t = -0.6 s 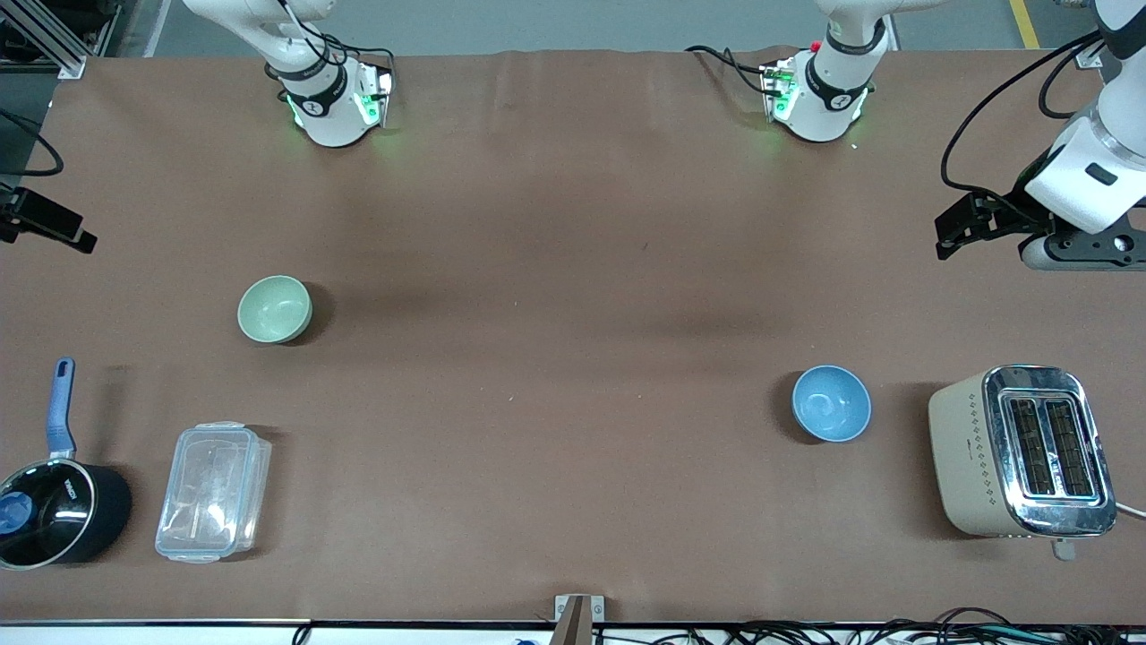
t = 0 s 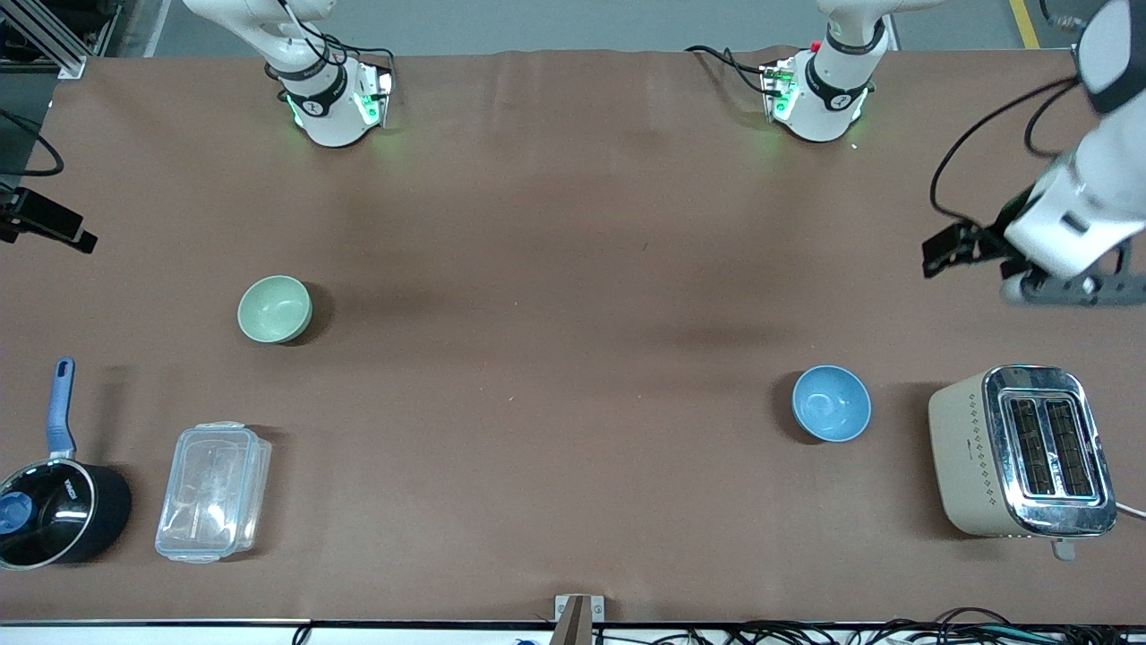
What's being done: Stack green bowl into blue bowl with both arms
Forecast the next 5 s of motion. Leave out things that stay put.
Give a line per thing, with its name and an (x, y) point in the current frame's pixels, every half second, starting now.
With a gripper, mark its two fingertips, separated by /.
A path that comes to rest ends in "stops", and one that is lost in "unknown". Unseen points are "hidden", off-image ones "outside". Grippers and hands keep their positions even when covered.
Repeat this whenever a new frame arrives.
green bowl: (274, 308) (274, 308) (274, 308) (274, 309) (273, 311) (268, 316) (259, 325) (259, 343) (357, 347) (468, 349) (537, 340)
blue bowl: (831, 403) (831, 403) (831, 403) (821, 400) (766, 383) (690, 362) (589, 338) (554, 335) stops
robot's left gripper: (928, 273)/(999, 275) (874, 364)/(928, 363) (854, 390)/(901, 388) (852, 389)/(869, 388) (844, 387)/(847, 387) (719, 342)/(723, 341) (612, 318)/(615, 317) (583, 321)/(585, 320) (568, 327)/(588, 320) (642, 353)/(693, 334) (775, 360)/(838, 347)
robot's right gripper: (20, 236)/(91, 246) (36, 257)/(104, 264) (140, 322)/(193, 324) (182, 323)/(230, 322) (209, 325)/(252, 324) (234, 326)/(240, 326) (229, 327)/(231, 327) (216, 348)/(219, 348) (303, 356)/(306, 357) (434, 344)/(436, 345) (504, 330)/(507, 331)

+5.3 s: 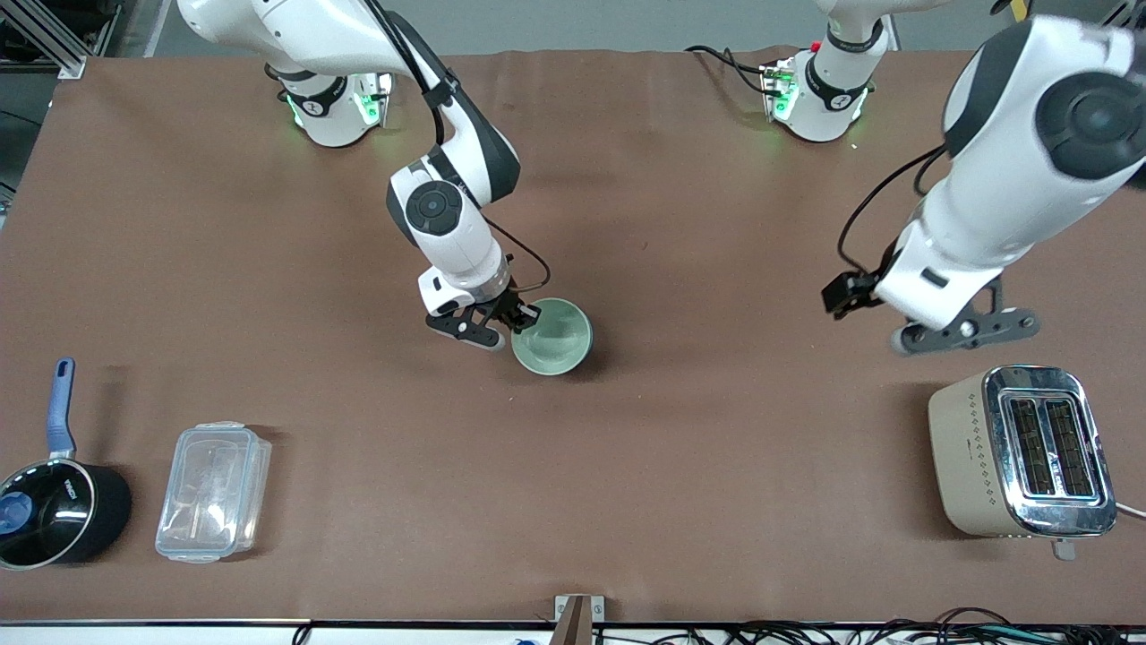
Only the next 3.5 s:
robot's left gripper: (838, 312)/(909, 302) (912, 260)/(988, 259) (928, 229)/(1003, 230) (929, 206)/(1005, 207) (940, 208)/(1017, 208) stops
robot's right gripper: (516, 328)/(518, 329) (519, 328)/(522, 328) (523, 324)/(526, 324) (492, 334)/(522, 345) (362, 334)/(413, 361) (159, 280)/(217, 310) (10, 200)/(82, 217) (7, 201)/(83, 213)

